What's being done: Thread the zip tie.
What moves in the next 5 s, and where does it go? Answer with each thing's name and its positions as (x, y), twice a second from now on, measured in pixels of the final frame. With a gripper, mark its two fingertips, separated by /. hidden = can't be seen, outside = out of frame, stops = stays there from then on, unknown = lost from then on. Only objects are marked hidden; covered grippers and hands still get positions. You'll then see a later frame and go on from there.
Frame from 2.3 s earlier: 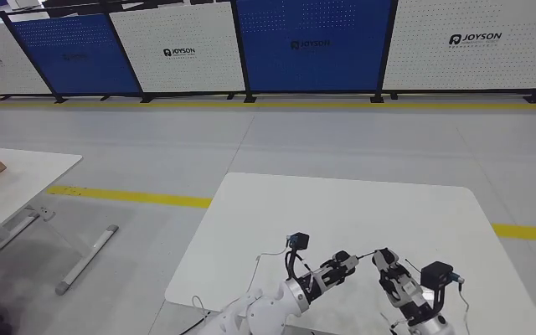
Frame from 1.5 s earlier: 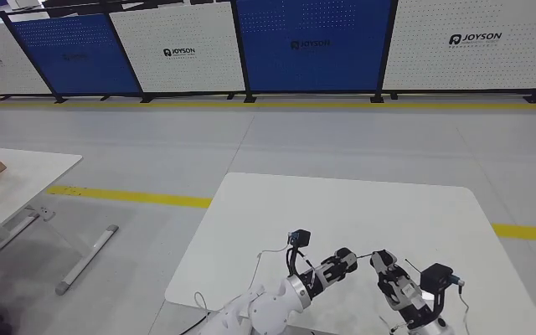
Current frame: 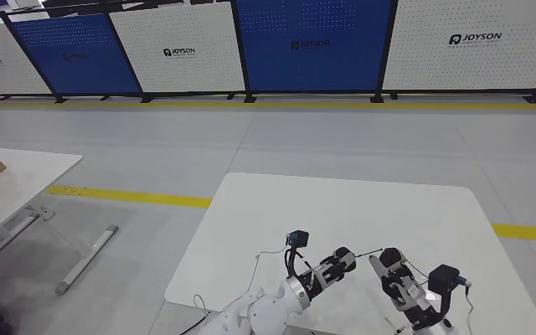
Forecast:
black zip tie: (356, 257) (357, 258) (357, 258) (357, 258) (357, 258) (357, 258) (357, 258) (363, 249) stops
robot's left gripper: (356, 252)/(356, 252) (358, 255)/(358, 255) (357, 254)/(357, 254) (343, 255)/(367, 256) (340, 256)/(368, 258) (340, 256)/(368, 258) (340, 256)/(368, 258) (340, 256)/(368, 258) (339, 256)/(367, 257) (340, 249)/(372, 252) (336, 247)/(368, 248)
robot's right gripper: (369, 257)/(386, 249) (372, 254)/(382, 249) (375, 252)/(376, 252) (377, 252)/(377, 252) (377, 252)/(377, 252) (377, 252)/(377, 252) (377, 252)/(377, 252) (386, 241)/(386, 240) stops

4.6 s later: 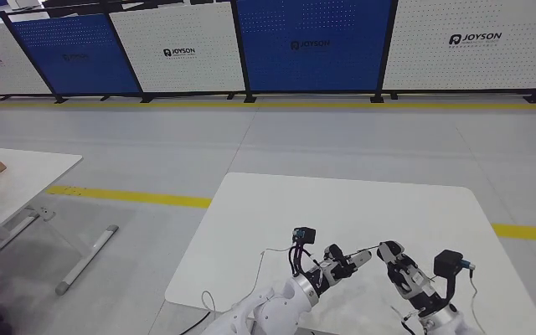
robot's left gripper: (340, 249)/(373, 253) (336, 250)/(368, 251) (349, 256)/(381, 259) (352, 254)/(382, 257) (367, 250)/(368, 250) (367, 248)/(369, 248) (364, 249)/(372, 248) (366, 246)/(368, 246) (365, 244)/(366, 244) (366, 244)/(367, 244) (361, 240)/(361, 240)
robot's right gripper: (379, 242)/(380, 242) (386, 243)/(386, 243) (384, 243)/(384, 243) (382, 243)/(383, 243) (383, 242)/(383, 242) (383, 243)/(383, 243) (385, 243)/(385, 243) (384, 244)/(385, 243) (383, 244)/(384, 244) (382, 245)/(383, 244) (391, 256)/(419, 248)

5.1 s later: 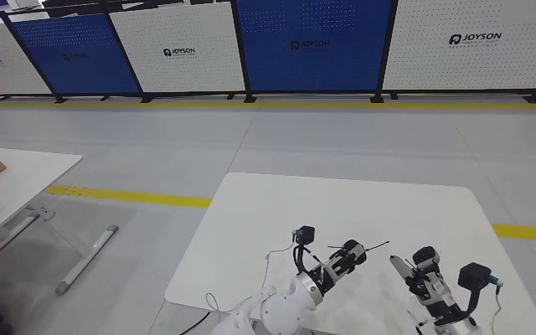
robot's left gripper: (364, 244)/(364, 244) (357, 240)/(357, 240) (361, 243)/(362, 243) (362, 244)/(363, 244) (366, 245)/(366, 245) (368, 246)/(368, 246) (368, 247)/(368, 247) (370, 249)/(370, 249) stops
robot's right gripper: (391, 257)/(421, 248) (379, 265)/(420, 253) (364, 271)/(407, 252) (362, 268)/(403, 250) (364, 258)/(380, 249) (361, 257)/(374, 249) (362, 257)/(374, 250) (362, 257)/(371, 251) (359, 259)/(372, 249) (361, 257)/(373, 249) (368, 253)/(368, 253)

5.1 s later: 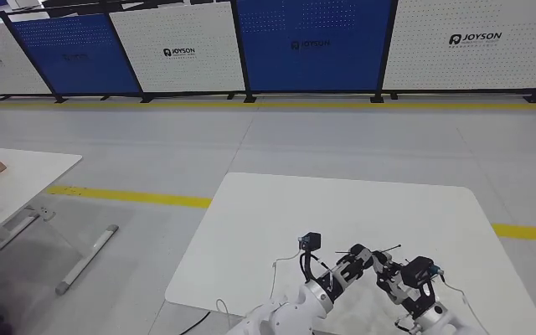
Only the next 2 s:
robot's left gripper: (371, 248)/(371, 248) (376, 253)/(376, 253) (377, 251)/(377, 251) (377, 251)/(377, 251) (355, 237)/(355, 237)

